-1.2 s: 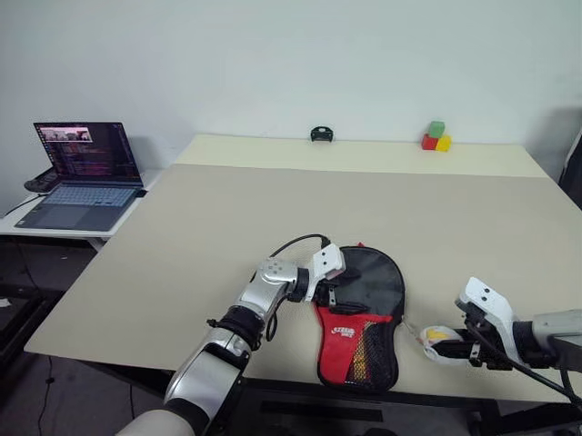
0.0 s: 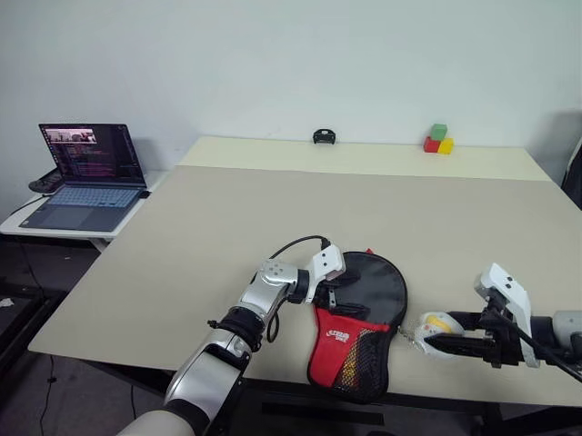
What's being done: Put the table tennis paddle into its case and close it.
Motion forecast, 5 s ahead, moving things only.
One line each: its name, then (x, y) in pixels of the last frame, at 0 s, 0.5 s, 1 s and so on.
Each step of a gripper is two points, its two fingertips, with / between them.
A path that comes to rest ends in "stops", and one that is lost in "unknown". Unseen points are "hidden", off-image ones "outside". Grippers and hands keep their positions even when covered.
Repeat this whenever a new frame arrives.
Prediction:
red and black paddle case: (358, 324) (356, 323) (353, 320) (352, 318) (349, 315) (341, 305) (340, 303) (340, 303) (344, 304) stops
white plush zipper charm: (439, 334) (427, 326) (427, 323) (425, 322) (420, 318) (409, 312) (408, 312) (410, 313) (414, 316) (416, 317) (418, 320)
left gripper: (370, 311)/(361, 276) (366, 309)/(357, 275) (355, 298)/(345, 264) (339, 279)/(326, 244) (326, 281)/(312, 249) (326, 281)/(313, 248) (331, 284)/(317, 250) (334, 288)/(322, 253) (345, 289)/(334, 254) (356, 291)/(347, 257) (365, 292)/(357, 260)
right gripper: (424, 340)/(435, 316) (410, 310)/(425, 284) (381, 273)/(402, 259) (372, 267)/(388, 256) (374, 259)/(379, 254) (365, 250)/(367, 243) (353, 246)/(364, 236) (346, 248)/(366, 233) (366, 260)/(386, 248) (386, 288)/(409, 277) (402, 311)/(426, 301)

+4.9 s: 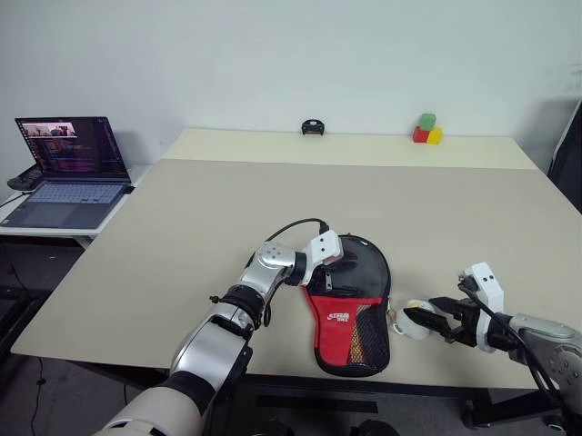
red and black paddle case: (348, 304) (348, 304) (346, 306) (345, 309) (344, 312) (344, 315) (345, 317) (346, 320) (347, 319) (351, 317) (350, 314)
white plush zipper charm: (417, 319) (418, 322) (421, 312) (426, 309) (432, 326) (416, 364) (399, 403) (388, 419) hidden (394, 427) (378, 418)
left gripper: (365, 292)/(357, 260) (365, 292)/(357, 260) (363, 296)/(356, 263) (360, 302)/(354, 269) (359, 306)/(353, 272) (360, 309)/(354, 274) (361, 312)/(356, 277) (362, 313)/(358, 278) (363, 313)/(359, 278) (366, 311)/(363, 275) (322, 270)/(306, 240)
right gripper: (403, 310)/(427, 300) (401, 316)/(422, 308) (407, 311)/(424, 304) (412, 308)/(427, 300) (417, 327)/(434, 316) (403, 368)/(420, 358) (388, 411)/(405, 402) (370, 431)/(390, 420) (372, 412)/(386, 366) (393, 273)/(415, 253) (404, 258)/(427, 241)

